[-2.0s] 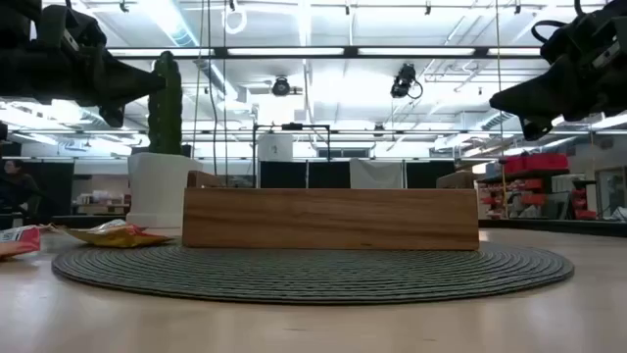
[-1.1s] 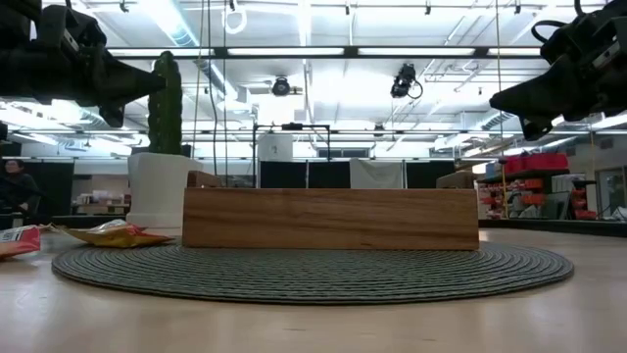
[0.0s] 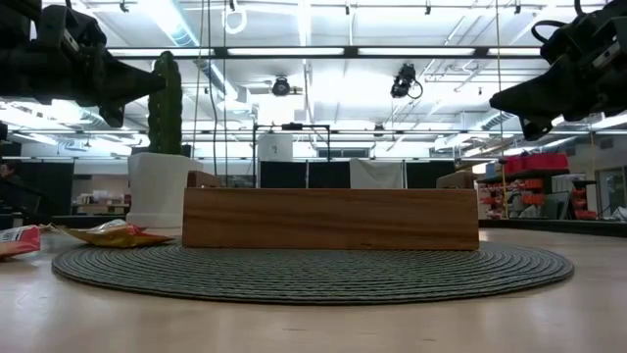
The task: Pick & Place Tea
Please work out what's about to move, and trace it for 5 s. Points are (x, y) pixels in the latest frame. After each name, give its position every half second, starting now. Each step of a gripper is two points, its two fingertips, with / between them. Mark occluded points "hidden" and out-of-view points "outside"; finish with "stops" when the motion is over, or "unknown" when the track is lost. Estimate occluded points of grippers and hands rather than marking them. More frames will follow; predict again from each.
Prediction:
orange peach tea packet: hidden hidden hidden hidden hidden hidden hidden hidden hidden (431, 169) (398, 92)
robot's left gripper: (167, 87)/(167, 86) (167, 86)/(167, 86) (169, 78)/(169, 78) (170, 80)/(170, 80) (170, 77)/(170, 77) (170, 77)/(170, 77) (170, 77)/(170, 77) (170, 77)/(170, 77) (170, 77)/(170, 76) (166, 55)/(166, 55) (179, 57)/(178, 38)
robot's right gripper: (492, 101)/(489, 104) (480, 93)/(479, 99) (478, 112)/(479, 117) (463, 106)/(465, 117) (445, 164)/(464, 192) (451, 205)/(471, 228) (434, 215)/(452, 236) (440, 226)/(448, 234) (440, 217)/(440, 217) (438, 171)/(438, 171) (419, 88)/(419, 88)

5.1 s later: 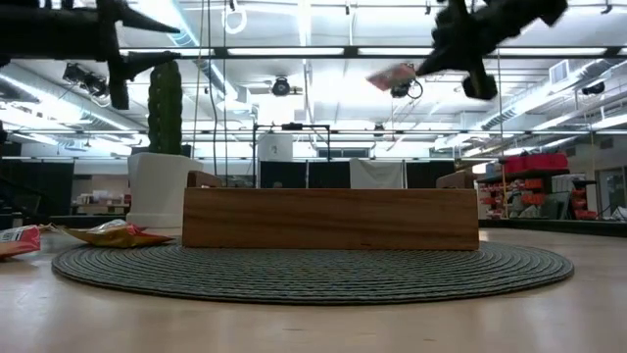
orange peach tea packet: (391, 76) (373, 34) (369, 17) (374, 17) (375, 19) (372, 17) hidden hidden hidden hidden hidden
robot's left gripper: (185, 55)/(184, 32) (233, 35)/(236, 5) (298, 19)/outside (356, 10)/outside (359, 16)/outside (359, 5)/(360, 2) outside outside outside stops
robot's right gripper: (416, 71)/(416, 71) (406, 31)/(406, 31) (407, 20)/(407, 20) (413, 23)/(413, 23) (410, 21)/(410, 21) (416, 9)/(415, 15) outside outside outside outside outside

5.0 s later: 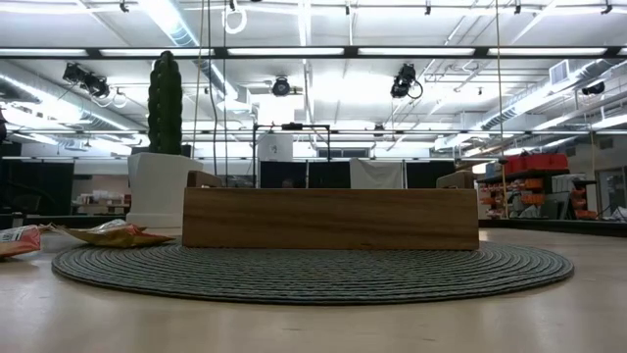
orange peach tea packet: hidden hidden hidden (389, 1) (417, 11) (418, 51) (406, 119) (403, 141) (402, 154) (399, 172) (398, 180)
robot's right gripper: outside outside outside outside outside (426, 36)/(426, 36) (408, 96)/(408, 96) (404, 118)/(404, 118) (400, 126)/(400, 126) (398, 149)/(398, 149) (398, 158)/(398, 158)

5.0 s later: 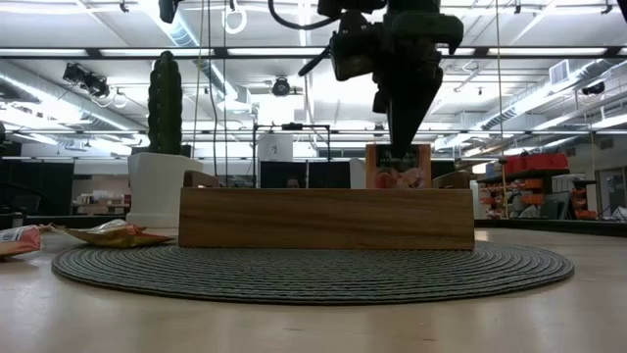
orange peach tea packet: (398, 180) (396, 193) stops
orange peach tea packet: hidden hidden hidden hidden hidden hidden hidden hidden hidden (347, 76) (333, 45)
robot's left gripper: outside outside (218, 17)/(219, 4) (234, 51)/(237, 39) (246, 54)/(250, 43) (247, 54)/(251, 42) (247, 54)/(251, 43) (247, 54)/(251, 43) (247, 54)/(251, 43) (249, 54)/(252, 45) (283, 37)/(286, 32)
robot's right gripper: (398, 158)/(398, 158) (401, 161)/(398, 164) (385, 90)/(384, 98) (365, 57)/(370, 67) (433, 157)/(429, 158) (417, 204)/(411, 198) (425, 232)/(420, 222) (418, 234)/(417, 226) (420, 214)/(420, 214) (371, 92)/(371, 92) (343, 27)/(343, 27)

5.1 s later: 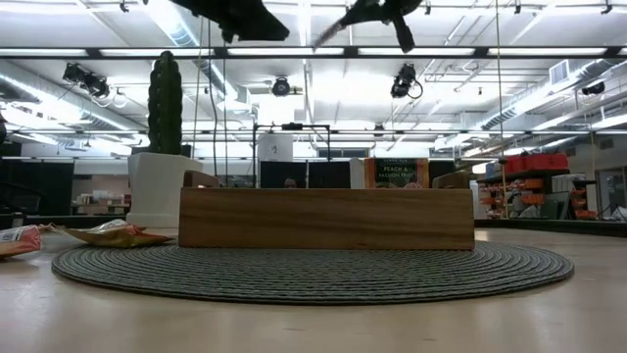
orange peach tea packet: (328, 34) (329, 22) (317, 17) (310, 13) (307, 8) (304, 1) (305, 3) (305, 3) (315, 10) (342, 29) (369, 47)
robot's left gripper: (285, 35)/(289, 32) (293, 7)/(296, 8) (296, 15)/(301, 19) (297, 14)/(301, 18) (293, 13)/(294, 13) outside (292, 2)/(291, 0) (291, 3)/(291, 1) (291, 3)/(291, 0) (280, 23)/(279, 12) (270, 41)/(269, 30)
robot's right gripper: (341, 21)/(341, 21) (342, 10)/(342, 10) (329, 9)/(329, 9) outside outside outside outside outside outside outside (380, 4)/(380, 4)

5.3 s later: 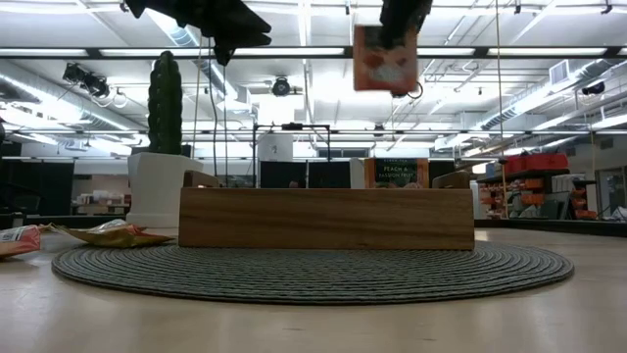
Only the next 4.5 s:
orange peach tea packet: (385, 59) (389, 97) (393, 136) (397, 175) (397, 182) (398, 190) stops
robot's right gripper: (386, 41)/(386, 41) (380, 88)/(380, 88) (400, 147)/(400, 147) (393, 156)/(393, 156) (396, 157)/(394, 158) (379, 104)/(380, 106) (387, 148)/(385, 144) (391, 191)/(386, 185) (389, 206)/(382, 198) (389, 224)/(383, 212)

